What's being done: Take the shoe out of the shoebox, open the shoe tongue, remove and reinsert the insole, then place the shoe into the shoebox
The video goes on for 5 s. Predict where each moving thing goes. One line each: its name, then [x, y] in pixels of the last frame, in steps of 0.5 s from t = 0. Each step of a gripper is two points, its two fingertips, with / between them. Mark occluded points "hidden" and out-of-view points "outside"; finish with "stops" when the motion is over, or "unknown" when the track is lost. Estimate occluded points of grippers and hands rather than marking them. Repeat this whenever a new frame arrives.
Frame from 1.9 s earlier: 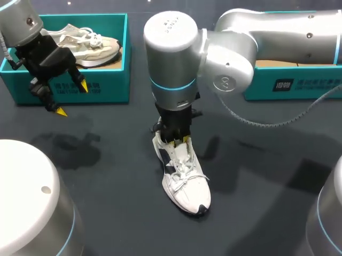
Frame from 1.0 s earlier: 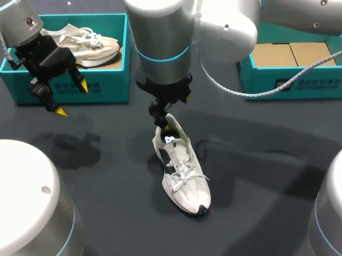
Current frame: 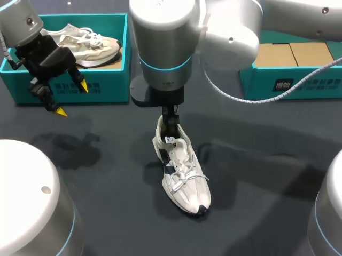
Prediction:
white sneaker with black accents: [182, 166] [182, 166] [182, 166] [182, 166] [182, 166] [182, 166] [185, 164] [203, 148] [217, 131] [221, 112] [241, 73]
robot's right gripper: [172, 131]/[169, 103] [174, 126]/[167, 100] [173, 126]/[164, 103] [168, 131]/[160, 109] [168, 136]/[162, 115] [167, 133]/[163, 123] [166, 130]/[165, 125] [188, 107]/[187, 102] [205, 88]/[204, 83] [213, 69]/[212, 64] [232, 32]/[232, 27]

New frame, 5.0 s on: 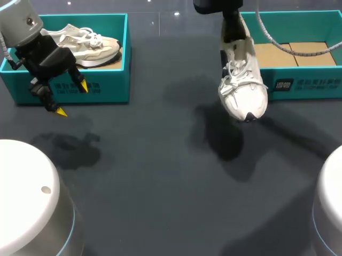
white sneaker with black accents: [243, 70] [247, 66] [288, 44] [319, 31] [323, 30] [321, 30] [316, 28] [311, 26] [306, 24] [304, 32] [303, 40]
robot's right gripper: [234, 30]/[234, 26] [238, 29]/[238, 24] [276, 4]/outside outside outside outside outside outside outside outside outside

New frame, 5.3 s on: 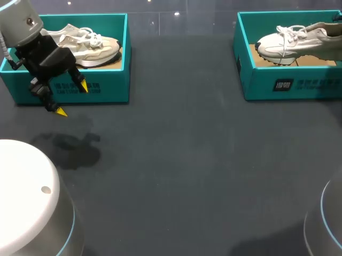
white sneaker with black accents: [302, 44] [302, 52] [302, 61] [300, 65] [299, 68] [299, 70] stops
robot's right gripper: outside outside outside [339, 62]/outside [334, 69]/[339, 69] [333, 73]/[338, 73] [332, 73]/[337, 72] [331, 73]/[336, 73] [327, 72]/[338, 71] [323, 68]/[341, 67] [320, 60]/outside

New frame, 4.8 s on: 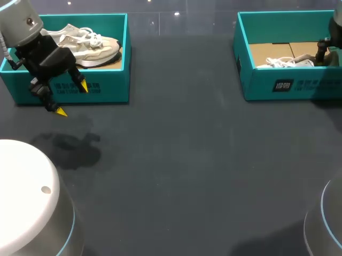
robot's left gripper: [84, 94]/[66, 115] [84, 94]/[66, 115] [84, 94]/[66, 115] [84, 94]/[66, 115] [84, 94]/[66, 115] [72, 88]/[51, 108] [54, 61]/[30, 79] [49, 39]/[22, 52] [49, 37]/[21, 46] [42, 26]/[13, 29] [42, 24]/[14, 25]
robot's right gripper: [321, 65]/outside [320, 52]/outside [318, 46]/outside [312, 50]/outside stops

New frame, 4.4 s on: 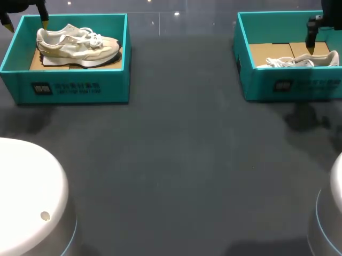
beige and white sneaker: [78, 48] [78, 48] [78, 48] [78, 48] [78, 48] [78, 48] [78, 48] [78, 48] [77, 45] [75, 35] [69, 14]
robot's left gripper: [43, 28]/[14, 30] [41, 22]/[13, 24] [46, 27]/[19, 28] [49, 31]/[24, 31] [49, 37]/[28, 37] [50, 43]/[33, 43] [50, 49]/[35, 48] [50, 50]/[34, 50] [44, 51]/[39, 51] [40, 41]/[35, 42] [34, 22]/[29, 22]

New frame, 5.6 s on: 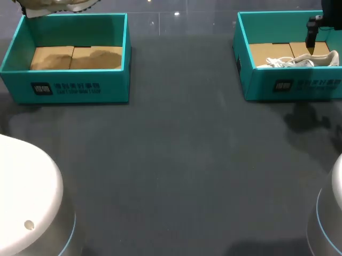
beige and white sneaker: [58, 2] [57, 4] [68, 21] [88, 58] [113, 96] [125, 104] [145, 135] [166, 139] [180, 151] [193, 164] [197, 169]
robot's left gripper: outside [10, 1]/[4, 1] [15, 25]/[8, 25] [33, 66]/[26, 65] [55, 95]/[48, 94] [64, 101]/[57, 100] [91, 132]/[85, 131] [112, 135]/[105, 134] [130, 149]/[124, 148] [143, 158]/[138, 157] [147, 164]/[142, 163]

